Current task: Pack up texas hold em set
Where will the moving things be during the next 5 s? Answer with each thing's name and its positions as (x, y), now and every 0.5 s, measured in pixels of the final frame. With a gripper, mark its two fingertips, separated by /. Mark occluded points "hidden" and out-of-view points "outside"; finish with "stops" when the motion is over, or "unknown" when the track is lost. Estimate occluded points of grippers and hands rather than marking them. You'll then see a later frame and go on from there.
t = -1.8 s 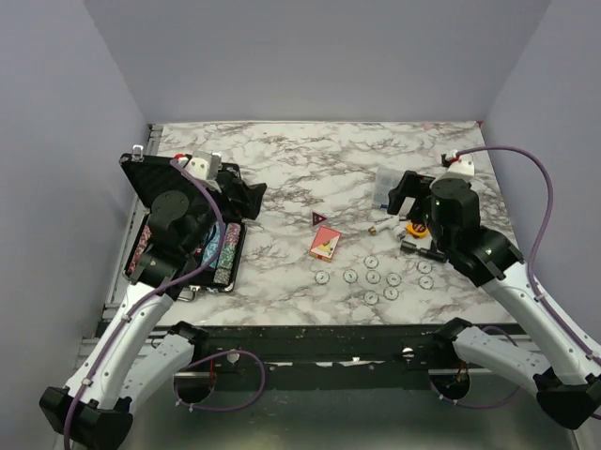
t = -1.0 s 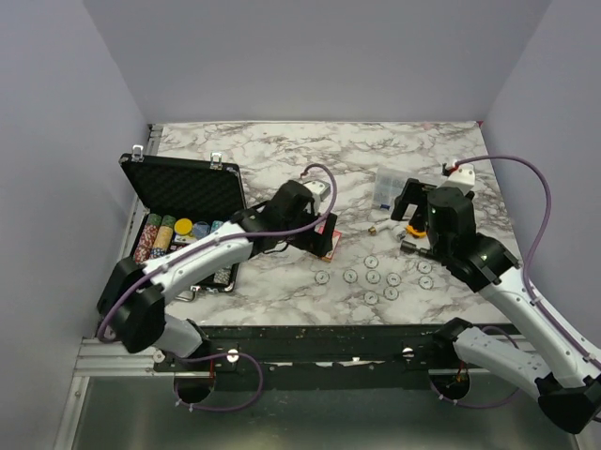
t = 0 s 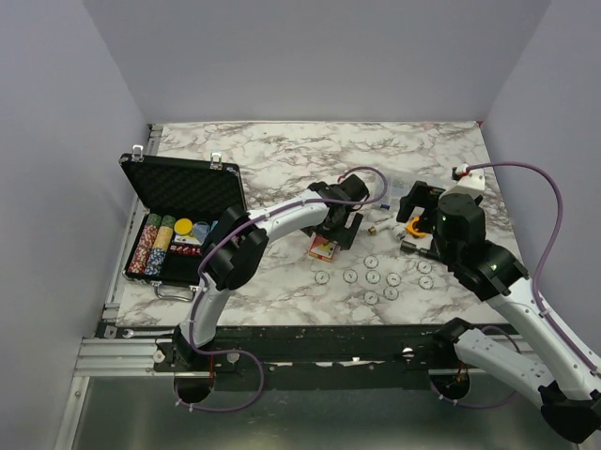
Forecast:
red card deck box: (325, 243) (325, 243) (324, 245) (324, 245) (321, 247) (303, 244) (237, 257) (175, 268) (177, 263) stops
robot's left gripper: (312, 236)/(340, 248) (310, 236)/(336, 246) (316, 235)/(336, 243) (316, 236)/(336, 244) (316, 239)/(334, 247) (302, 235)/(323, 242) (226, 256)/(248, 251) (164, 275)/(175, 254) (169, 273)/(172, 253) (169, 270)/(174, 250) (173, 272)/(179, 253)
robot's right gripper: (404, 198)/(439, 206) (403, 199)/(439, 207) (402, 202)/(438, 209) (402, 203)/(437, 210) (402, 205)/(437, 212) (399, 204)/(434, 211) (395, 206)/(429, 212) (384, 211)/(418, 214) (381, 213)/(414, 216) stops

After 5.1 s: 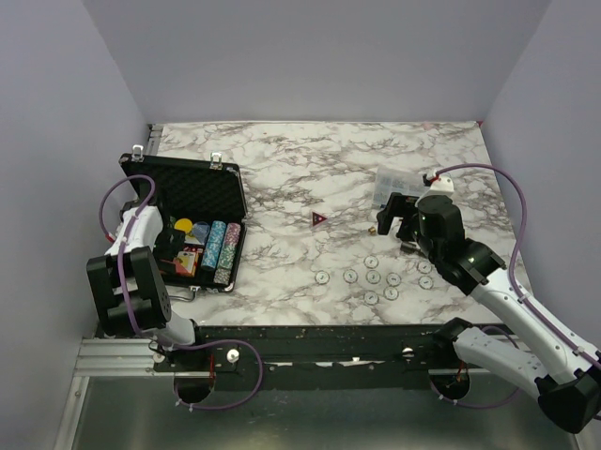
robot's left gripper: (173, 272)/(179, 253) (172, 276)/(181, 250) (167, 274)/(178, 245) (167, 242)/(174, 229) (176, 250)/(182, 238) (166, 251)/(175, 234) (158, 264)/(172, 242) (162, 266)/(177, 244) (169, 264)/(186, 239) (193, 255)/(217, 231) (277, 220)/(308, 217)

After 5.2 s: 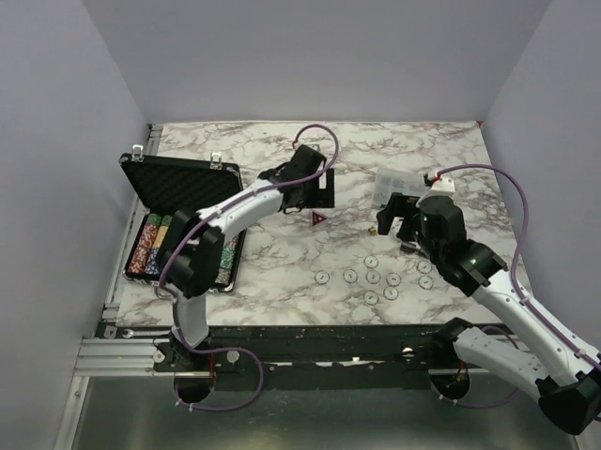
black and red triangular button: (318, 218) (318, 218) (318, 218) (318, 218) (318, 218) (318, 218) (318, 218) (317, 224) (311, 246) stops
robot's left gripper: (300, 204)/(330, 203) (313, 208)/(343, 209) (309, 217)/(337, 216) (307, 218)/(336, 216) (310, 224)/(338, 223) (285, 227)/(315, 222) (276, 230)/(305, 228) (272, 227)/(302, 226) (269, 232)/(298, 230) (291, 240)/(321, 239) (295, 254)/(325, 246)
robot's right gripper: (380, 213)/(413, 216) (384, 212)/(418, 215) (384, 212)/(418, 216) (384, 212)/(418, 216) (379, 214)/(413, 218) (356, 204)/(384, 211) (314, 197)/(333, 201) (301, 208)/(313, 210) (302, 230)/(311, 235) (361, 184)/(381, 194) (379, 200)/(402, 210)

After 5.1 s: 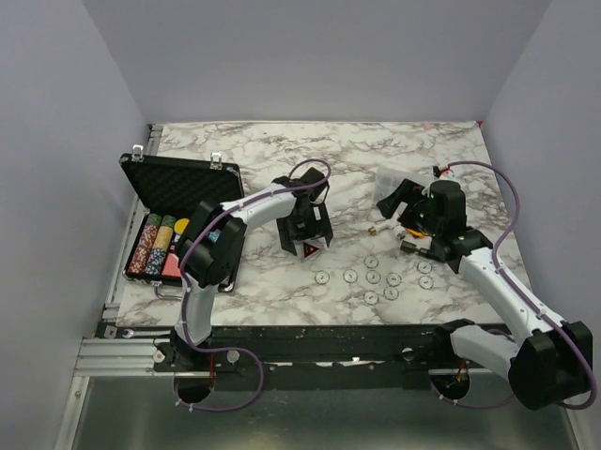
black and red triangular button: (310, 249) (310, 249) (310, 249) (308, 249) (307, 249) (307, 250) (305, 249) (293, 246) (251, 246) (197, 256) (180, 264)
robot's left gripper: (298, 253)/(327, 245) (300, 251)/(326, 245) (298, 251)/(324, 246) (299, 251)/(322, 248) (297, 251)/(322, 248) (294, 252)/(320, 252) (297, 252)/(316, 253) (291, 242)/(310, 244) (243, 252)/(264, 248) (189, 257)/(205, 243) (180, 269)/(186, 249)
robot's right gripper: (380, 203)/(403, 212) (381, 206)/(404, 215) (380, 208)/(403, 217) (380, 210)/(403, 220) (379, 210)/(402, 220) (379, 212)/(401, 222) stops

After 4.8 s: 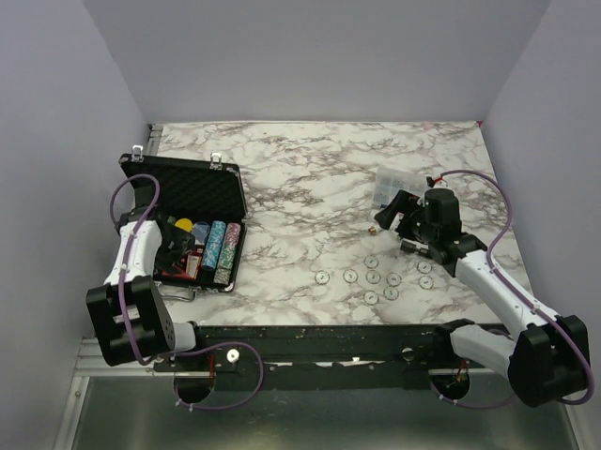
robot's left gripper: (181, 268)/(192, 251) (182, 266)/(187, 247) (179, 273)/(184, 253) (177, 276)/(184, 244) (190, 255)/(211, 227) (277, 228)/(308, 228) (324, 213)/(351, 226) (318, 225)/(343, 240) stops
robot's right gripper: (377, 216)/(400, 225) (377, 216)/(400, 225) (377, 215)/(400, 224) (377, 215)/(400, 224) (374, 219)/(397, 228) (373, 238)/(397, 251) (409, 258)/(432, 279) (419, 276)/(437, 294) (419, 274)/(434, 288) (419, 275)/(429, 284) (421, 274)/(430, 282)

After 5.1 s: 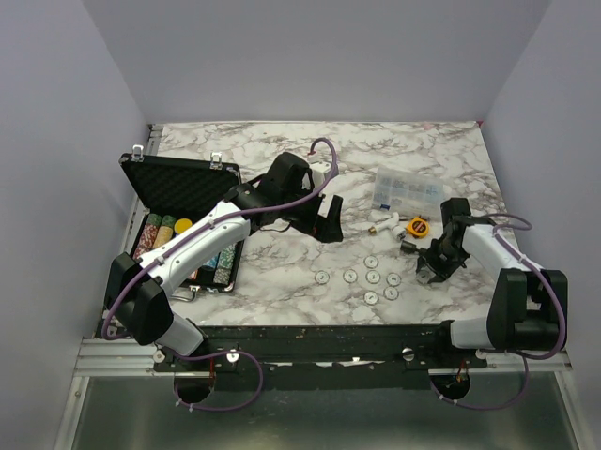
white poker chip: (424, 277) (406, 273) (395, 275) stops
white poker chip: (424, 267) hidden hidden (424, 267) hidden hidden hidden (424, 267) (423, 265) (418, 264) (408, 262)
robot's right gripper: (421, 272)/(429, 280) (398, 268)/(407, 276) (390, 270)/(399, 277) (391, 271)/(400, 278) (390, 273)/(401, 283) (391, 258)/(415, 276) (416, 261)/(436, 275) (418, 263)/(434, 274) (418, 263)/(429, 270) (415, 260)/(425, 267) (396, 264)/(406, 269)

